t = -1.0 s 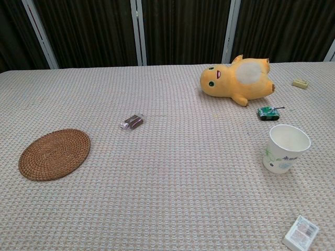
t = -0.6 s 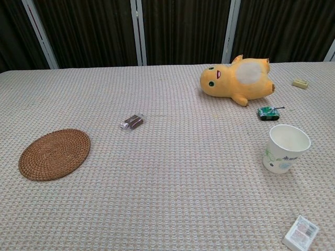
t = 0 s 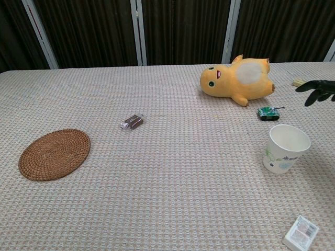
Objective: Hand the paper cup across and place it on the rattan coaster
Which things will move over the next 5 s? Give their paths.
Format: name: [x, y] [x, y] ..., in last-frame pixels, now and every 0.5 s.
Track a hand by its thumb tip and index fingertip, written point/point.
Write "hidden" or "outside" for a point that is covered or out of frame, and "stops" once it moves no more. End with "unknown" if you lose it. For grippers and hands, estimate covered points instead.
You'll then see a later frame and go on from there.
white paper cup: [285, 149] [285, 149] [265, 132] [198, 124] [173, 146] [173, 146] [173, 146] [173, 146] [173, 147] [171, 142] [129, 116]
left robot hand: outside outside outside outside outside outside [71, 142]/[114, 79] [120, 154]/[162, 102] [154, 157]/[189, 115] [163, 156]/[184, 128] [123, 129]/[142, 100]
right robot hand: [334, 136]/[296, 90] [309, 161]/[278, 120] [280, 140]/[261, 109] [211, 130]/[197, 101] [202, 154]/[175, 109] [251, 138]/[207, 68] outside outside outside outside outside

